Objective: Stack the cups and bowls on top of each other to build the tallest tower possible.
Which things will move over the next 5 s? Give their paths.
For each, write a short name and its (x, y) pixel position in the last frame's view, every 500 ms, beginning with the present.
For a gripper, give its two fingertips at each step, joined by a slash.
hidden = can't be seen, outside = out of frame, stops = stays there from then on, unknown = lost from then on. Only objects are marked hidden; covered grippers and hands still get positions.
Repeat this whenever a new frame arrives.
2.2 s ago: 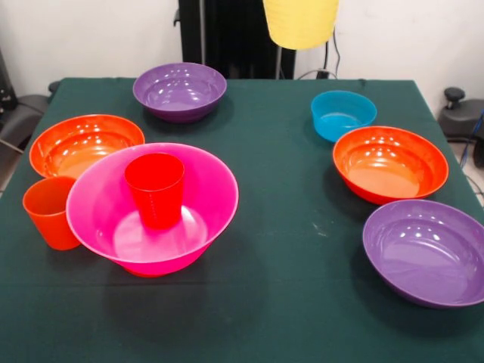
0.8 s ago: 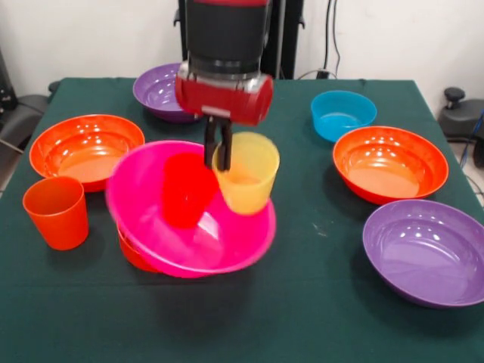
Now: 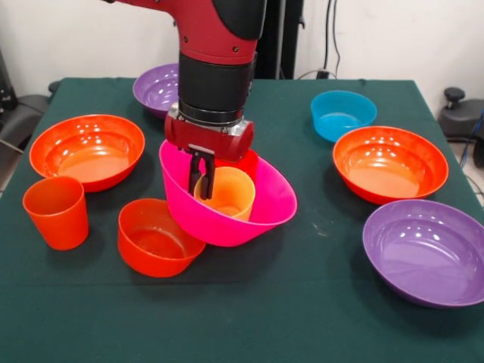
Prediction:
yellow cup: (225, 201) (213, 199) (198, 200) (194, 197) (200, 185) (211, 187) (210, 196) (199, 207) (186, 217) stops
large pink bowl: (225, 194) (218, 194) (211, 196) (207, 196) (203, 191) (204, 191) (211, 194) (203, 198) (192, 203) stops
red cup: (231, 180) (222, 182) (218, 186) (215, 186) (210, 180) (209, 179) (229, 187) (215, 188) (191, 188) stops
small orange bowl: (162, 237) (150, 243) (138, 242) (127, 243) (118, 248) (117, 248) (117, 248) (103, 256) (86, 267) stops
gripper: (202, 199)/(202, 199) (190, 197)/(190, 197) (175, 198)/(175, 198) (167, 196)/(167, 196) (176, 182)/(176, 182) (180, 178)/(180, 178) (184, 192)/(184, 192) (194, 197)/(166, 188) (196, 190)/(166, 179) (189, 180)/(159, 169) (185, 170)/(155, 159)

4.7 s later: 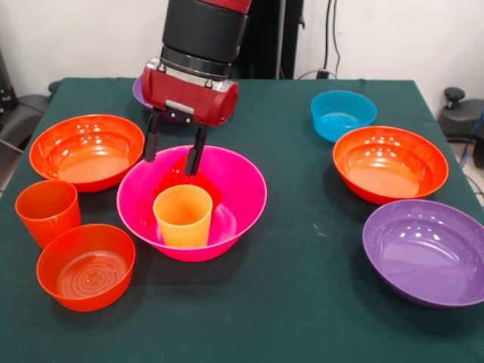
gripper: (185, 172)/(155, 161) (187, 181)/(159, 172) (213, 188)/(189, 182) (246, 186)/(220, 181) (259, 181)/(232, 177) (247, 170)/(219, 166) (226, 172)/(199, 168) (215, 166)/(190, 163) (215, 165)/(190, 162) (219, 161)/(193, 158) (218, 161)/(192, 159)

